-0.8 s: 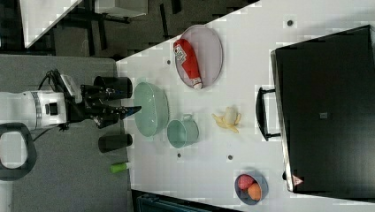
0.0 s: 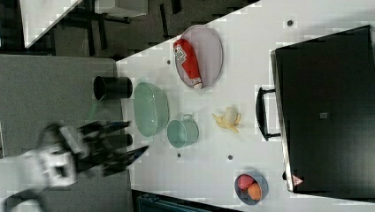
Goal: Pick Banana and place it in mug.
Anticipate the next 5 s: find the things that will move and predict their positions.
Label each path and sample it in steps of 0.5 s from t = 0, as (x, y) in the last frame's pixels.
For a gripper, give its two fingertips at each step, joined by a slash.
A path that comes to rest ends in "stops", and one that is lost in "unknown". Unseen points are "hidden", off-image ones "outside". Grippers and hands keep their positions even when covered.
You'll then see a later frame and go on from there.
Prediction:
peeled yellow toy banana: (229, 119) (229, 120) (230, 121) (230, 121) (229, 118) (216, 120) (185, 130) (153, 140) (139, 143) (157, 137) (167, 138)
black robot gripper: (131, 123)/(149, 146) (163, 122)/(179, 143) (195, 121)/(210, 140) (224, 119)/(236, 136) (222, 118)/(230, 128) (210, 120)/(215, 126) (178, 129)/(184, 136) (146, 138)/(152, 146) (132, 142)/(138, 149) (149, 135)/(155, 144) (155, 133)/(162, 147)

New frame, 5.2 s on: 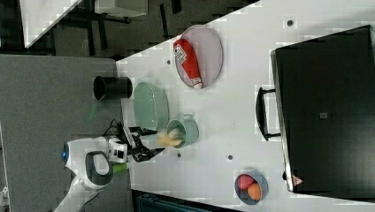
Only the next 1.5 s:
peeled yellow toy banana: (171, 139) (174, 138) (177, 138) (181, 137)
black robot gripper: (158, 132)/(165, 149) (146, 128)/(156, 148) (134, 123)/(147, 148) (122, 119)/(137, 148)

